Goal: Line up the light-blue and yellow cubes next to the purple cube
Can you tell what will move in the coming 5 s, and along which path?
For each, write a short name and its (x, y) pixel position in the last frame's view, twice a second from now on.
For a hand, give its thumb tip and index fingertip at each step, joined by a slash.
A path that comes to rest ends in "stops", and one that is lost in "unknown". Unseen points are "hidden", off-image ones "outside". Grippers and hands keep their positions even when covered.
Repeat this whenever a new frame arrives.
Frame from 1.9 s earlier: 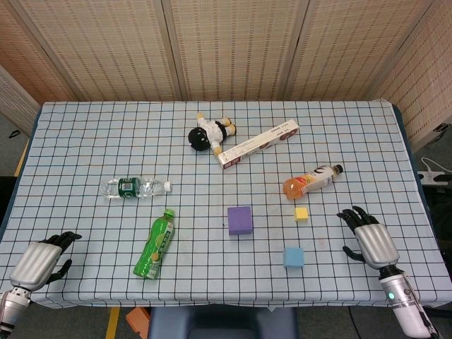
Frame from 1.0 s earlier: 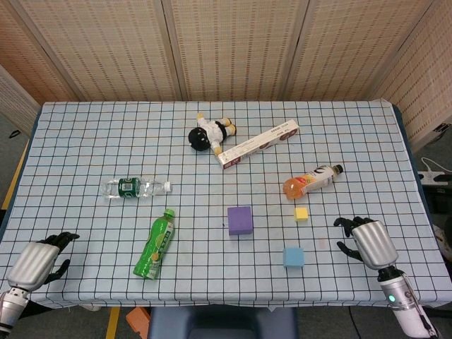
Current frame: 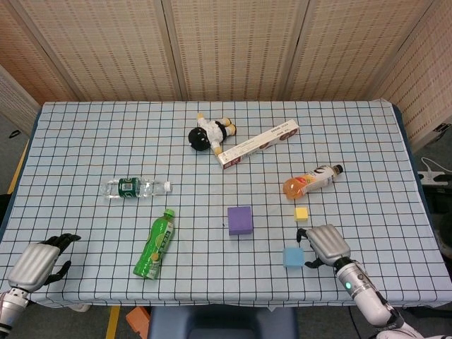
light-blue cube: (294, 258) (287, 258) (287, 256) (287, 258) (286, 253) (284, 238) (275, 228) (268, 225) (265, 223) stops
right robot hand: (306, 263)/(299, 242) (295, 267)/(287, 244) (295, 266)/(288, 244) (292, 269)/(284, 247) (292, 263)/(287, 242) (289, 247)/(286, 228) (279, 238)/(278, 219) (271, 235)/(270, 216) (269, 233)/(268, 214) stops

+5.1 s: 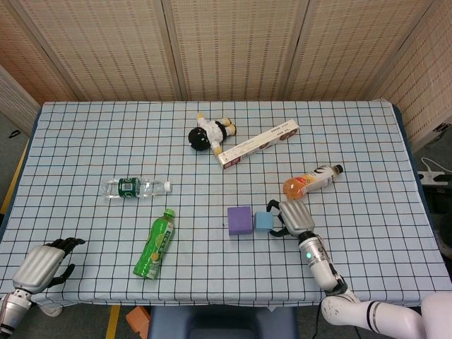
right robot hand: (270, 231)/(268, 211) (275, 233)/(270, 206) (282, 220)/(276, 217) (280, 224)/(273, 225) (277, 222)/(270, 223) (276, 220)/(269, 220) (273, 220)/(266, 220) (278, 222)/(271, 216) (294, 224)/(289, 205) (304, 224)/(300, 203) (304, 223)/(301, 206)

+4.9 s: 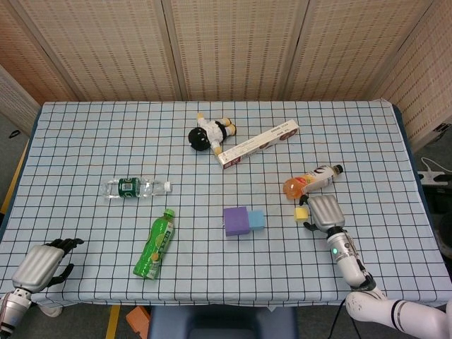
yellow cube: (301, 215) (301, 217) (289, 219) (280, 220) (275, 220) (272, 219) stops
right robot hand: (304, 223)/(301, 205) (303, 224)/(301, 210) (291, 226)/(290, 212) (281, 226)/(281, 213) (276, 226)/(276, 213) (274, 226)/(274, 212) (273, 225)/(273, 212) (275, 225)/(274, 211) (279, 226)/(276, 209) (287, 221)/(284, 216) (285, 221)/(281, 219)

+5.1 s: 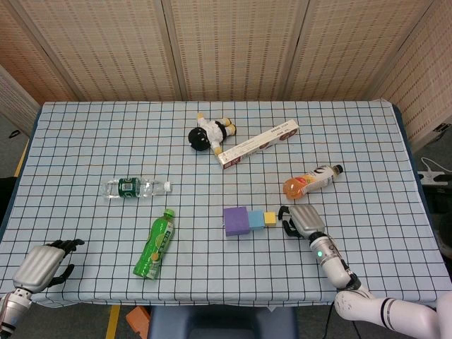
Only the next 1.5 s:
right robot hand: (285, 221)/(280, 220) (281, 223)/(275, 218) (282, 224)/(274, 219) (323, 218)/(320, 203)

